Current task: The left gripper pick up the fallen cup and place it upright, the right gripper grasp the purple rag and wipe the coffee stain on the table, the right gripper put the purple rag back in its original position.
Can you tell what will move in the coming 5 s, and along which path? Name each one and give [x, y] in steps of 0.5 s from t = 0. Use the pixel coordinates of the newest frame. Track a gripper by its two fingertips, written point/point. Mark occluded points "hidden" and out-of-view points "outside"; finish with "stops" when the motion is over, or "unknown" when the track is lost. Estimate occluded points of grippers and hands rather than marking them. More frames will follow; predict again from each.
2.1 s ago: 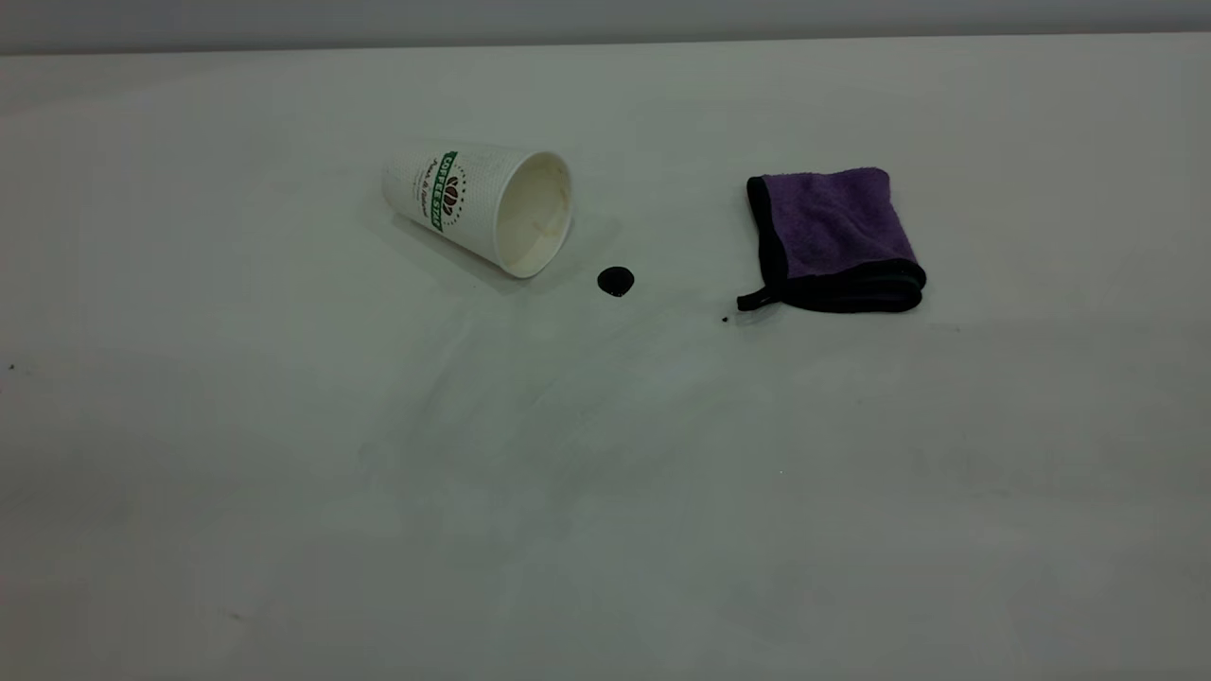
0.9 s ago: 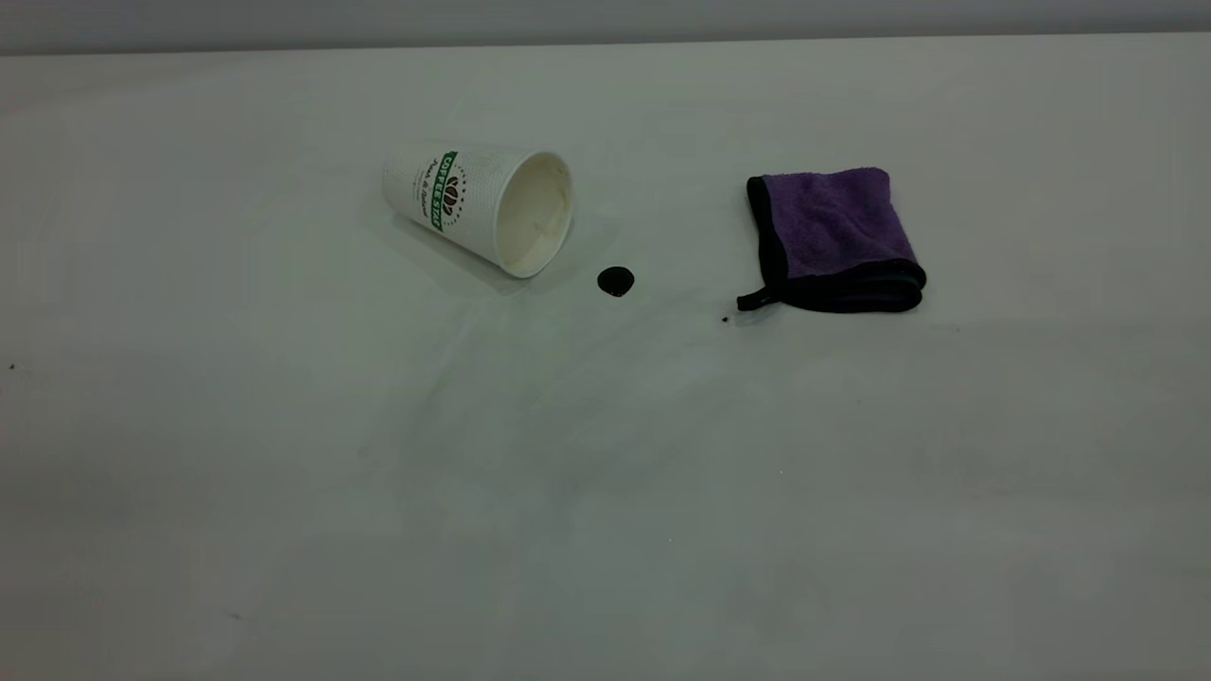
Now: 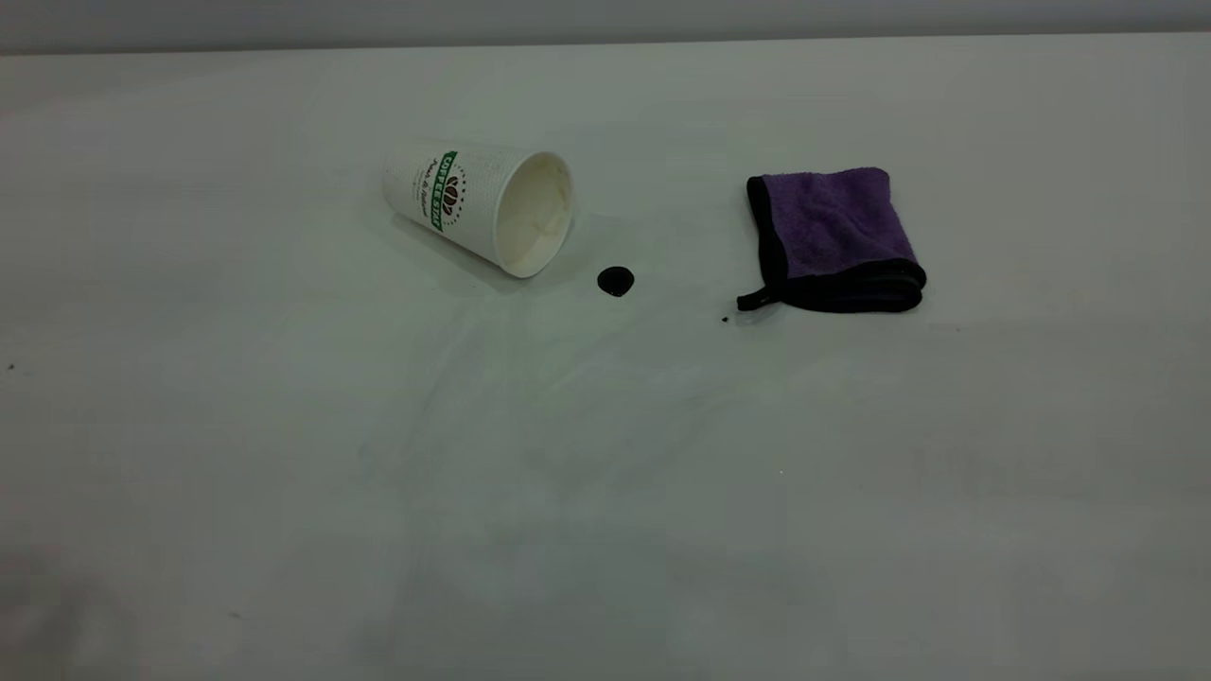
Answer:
white paper cup: [481, 206] [481, 206] [481, 206] [481, 206] [475, 201] [451, 176] [425, 151] [422, 195] stops
robot's left gripper: outside [17, 36]/[119, 68] [385, 65]/[470, 104] [496, 128]/[565, 173] [462, 143]/[525, 190] [401, 118]/[403, 119] [384, 113]/[384, 114] [366, 169]/[368, 170] [350, 161]/[390, 168] [274, 7]/[339, 15] outside

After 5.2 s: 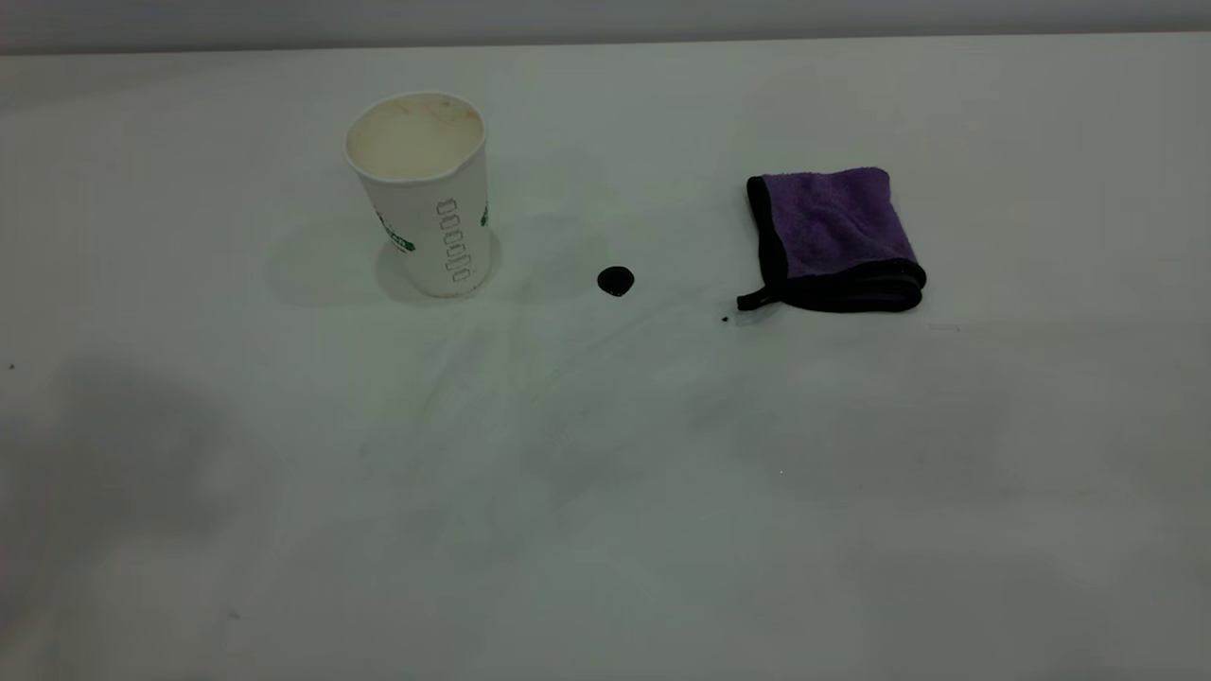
purple rag with black trim: [835, 240] [835, 240] [835, 240] [835, 240] [835, 240] [835, 240] [835, 240] [835, 240] [835, 240] [833, 240] [797, 242]
robot's right gripper: outside outside outside outside outside outside [1208, 7]/outside [902, 150]/[965, 130] [851, 181]/[906, 162] [843, 238]/[892, 224] [810, 236]/[818, 235]

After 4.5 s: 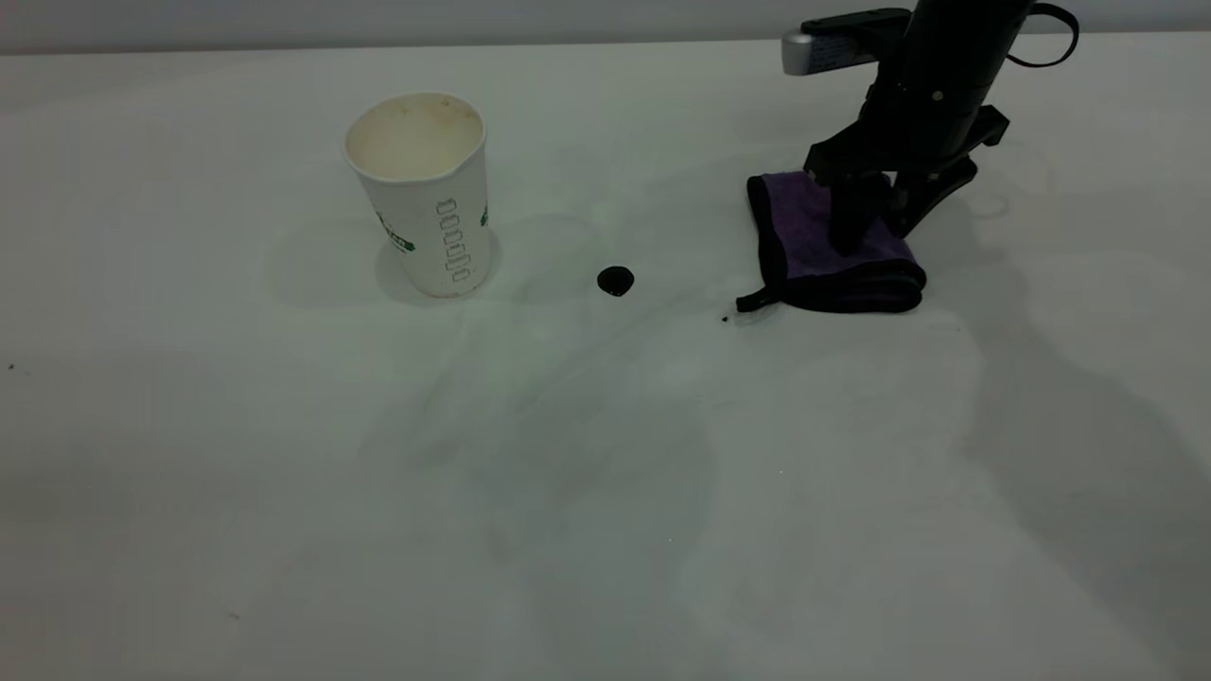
purple rag with black trim: [835, 240] [798, 242] [632, 274] [579, 365] [545, 432] [610, 302] [654, 259] [613, 334] [838, 266] [898, 250] [878, 260]
robot's right gripper: [845, 238]/[895, 223] [817, 236]/[825, 235] [650, 262]/[658, 259] [599, 353]/[607, 351] [560, 425]/[568, 422] [622, 268]/[631, 266] [682, 238]/[693, 237] [603, 314]/[614, 312] [870, 241]/[882, 238] [899, 232]/[928, 231] [923, 107]/[963, 109]

